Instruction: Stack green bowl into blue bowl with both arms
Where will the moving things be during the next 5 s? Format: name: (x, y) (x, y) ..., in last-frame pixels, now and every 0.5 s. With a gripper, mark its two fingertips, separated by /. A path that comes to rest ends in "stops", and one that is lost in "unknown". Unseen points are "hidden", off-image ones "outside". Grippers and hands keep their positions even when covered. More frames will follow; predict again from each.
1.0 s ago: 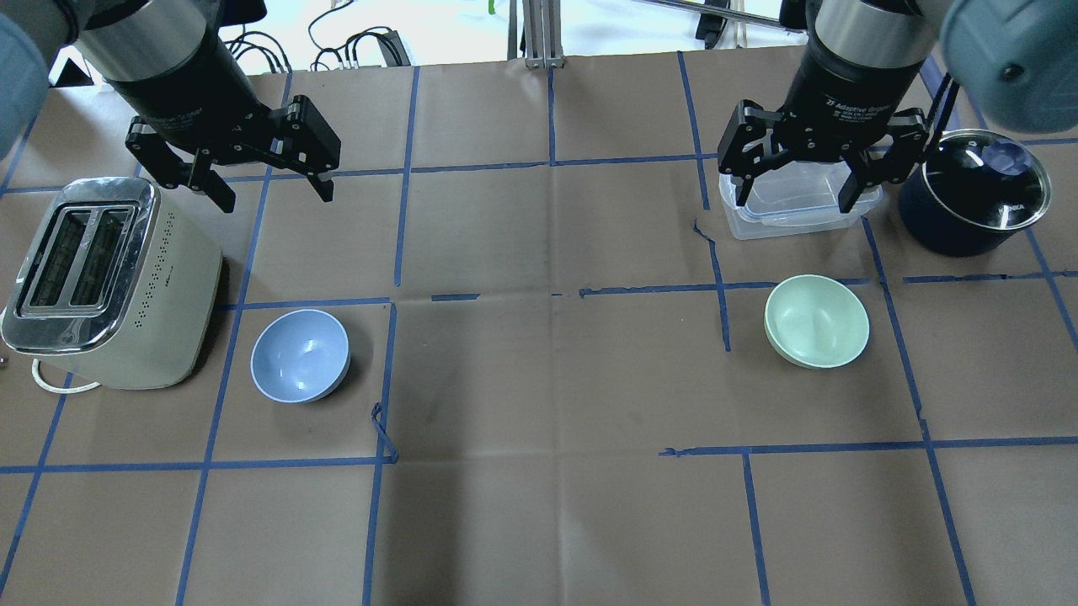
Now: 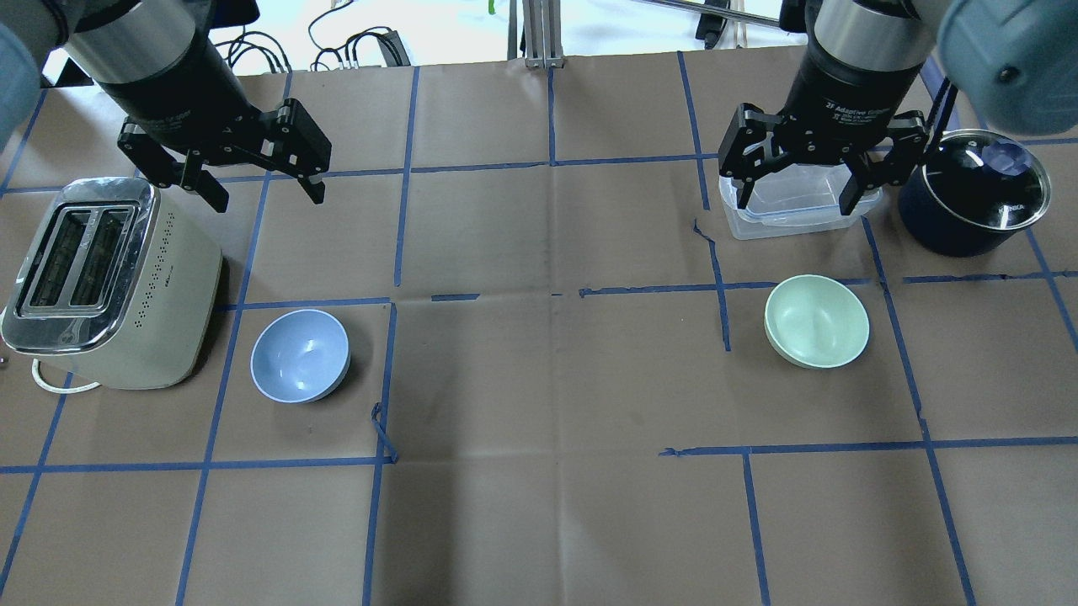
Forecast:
blue bowl: (300, 355) (300, 355) (300, 355) (300, 355) (297, 354) (354, 317) (439, 281) (489, 284) (539, 287) (554, 290) (554, 290)
green bowl: (817, 322) (817, 322) (817, 322) (817, 322) (817, 322) (817, 322) (819, 314) (823, 299) (828, 284) (826, 240) (785, 220)
robot's left gripper: (229, 208)/(317, 199) (237, 273)/(313, 269) (291, 337)/(351, 334) (321, 364)/(361, 362) (340, 351)/(343, 351) (394, 294)/(398, 293) (519, 266)/(522, 266) (587, 281)/(591, 281) (577, 300)/(595, 304) (535, 246)/(592, 255) (405, 212)/(480, 218)
robot's right gripper: (744, 202)/(838, 208) (748, 204)/(842, 210) (804, 207)/(901, 208) (900, 247)/(990, 245) (885, 282)/(962, 281) (845, 307)/(912, 306) (833, 324)/(895, 323) (853, 322)/(862, 322) (872, 282)/(875, 282) (876, 240)/(880, 241) (847, 225)/(850, 225)

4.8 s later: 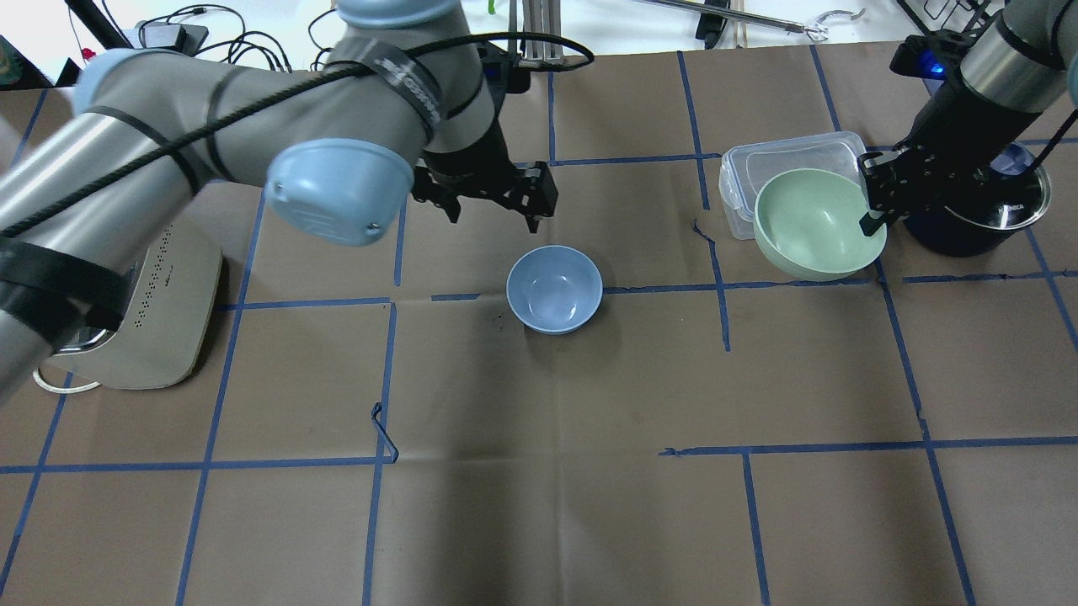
green bowl: (819, 224) (721, 212) (595, 222) (577, 241) (566, 261) (556, 281) stops
robot's left gripper: (460, 218)/(532, 226) (334, 214)/(415, 219) (290, 202)/(376, 205) (277, 200)/(363, 199) (275, 198)/(361, 197) stops
robot's right gripper: (866, 229)/(870, 229) (774, 218)/(777, 219) (636, 233)/(640, 234) (596, 258)/(600, 259) (597, 283)/(600, 284) (589, 284)/(614, 288) (587, 228)/(653, 241) (672, 209)/(754, 222) (728, 222)/(823, 229) (735, 233)/(832, 240) (740, 215)/(835, 222)

